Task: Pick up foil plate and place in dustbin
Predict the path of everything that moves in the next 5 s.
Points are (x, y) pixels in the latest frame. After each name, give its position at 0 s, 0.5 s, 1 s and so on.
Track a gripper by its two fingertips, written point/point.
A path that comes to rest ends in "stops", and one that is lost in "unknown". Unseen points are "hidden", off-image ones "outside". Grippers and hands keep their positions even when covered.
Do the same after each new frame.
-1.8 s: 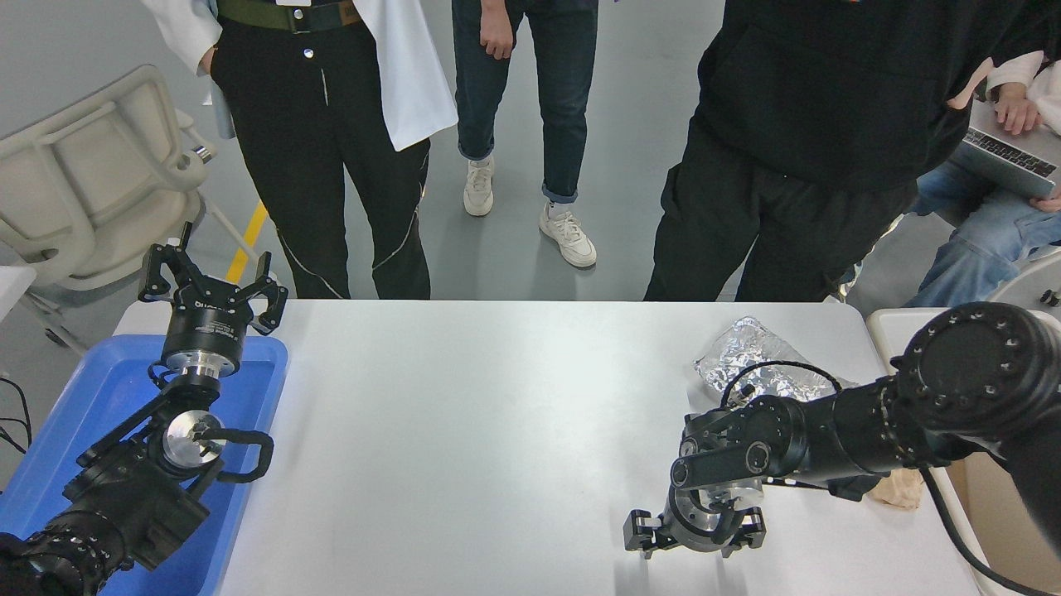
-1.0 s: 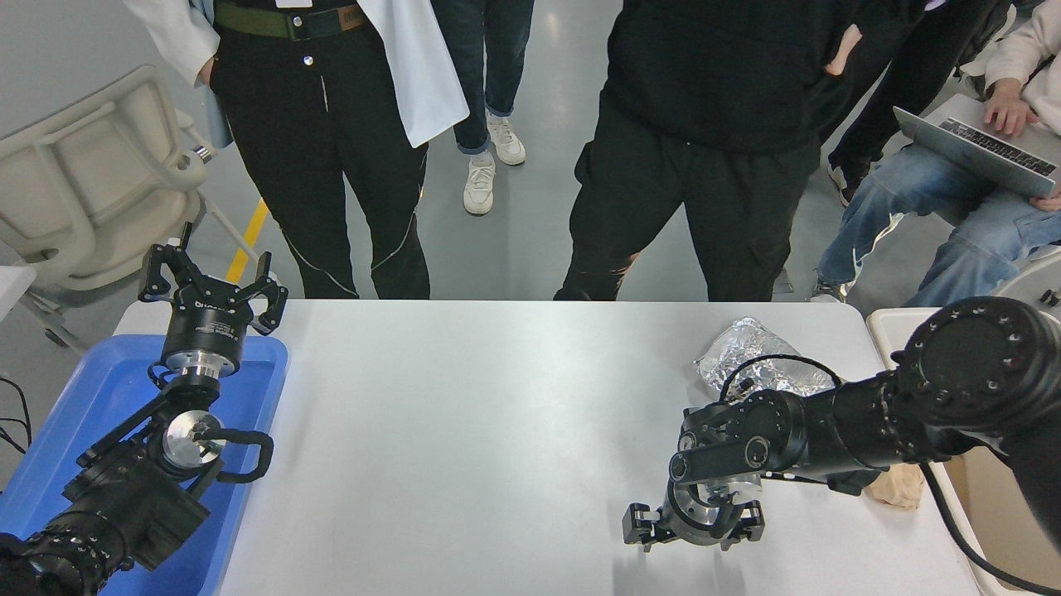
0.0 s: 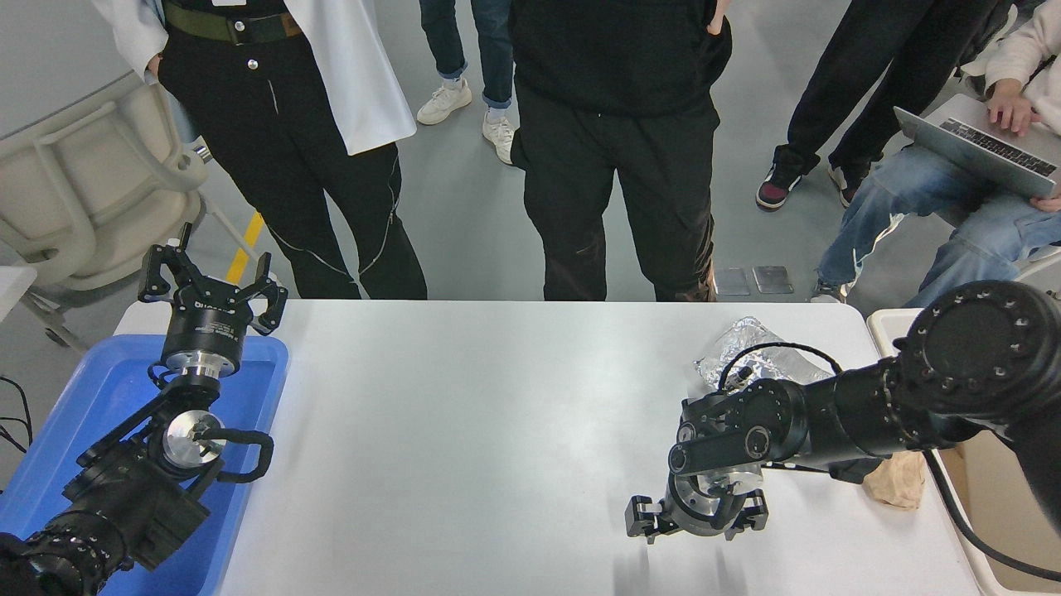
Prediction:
robot's right gripper: (656, 535)/(728, 534) (660, 537)/(735, 536) (707, 437)/(793, 442) (769, 294)/(872, 303) (794, 283)/(900, 295) (821, 310)/(913, 332) (840, 353)/(918, 382) (827, 393)/(893, 424) (820, 409)/(875, 440) (840, 429)/(840, 429) (837, 434)/(837, 434)

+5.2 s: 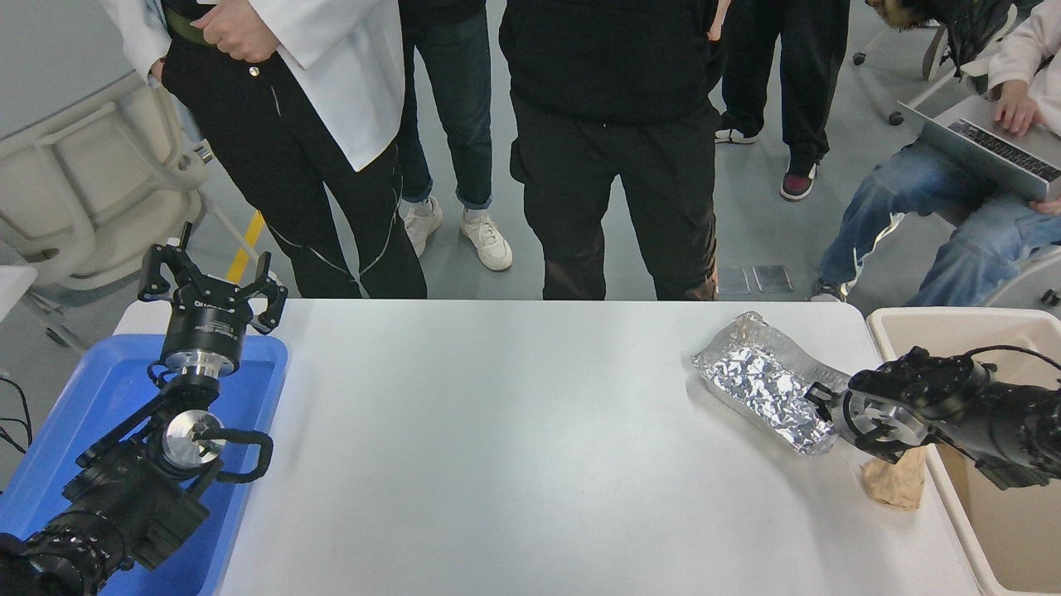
crumpled aluminum foil plate: (771, 382) (759, 358) (760, 323) (778, 293) (948, 291) (1024, 344) (1029, 391) (1028, 416) hidden hidden hidden
robot's right gripper: (840, 429)/(840, 429) (843, 393)/(843, 393) (850, 320)/(850, 320) (884, 295)/(884, 295) (1049, 334)/(1049, 334) outside outside outside outside outside (956, 293)/(1035, 339)

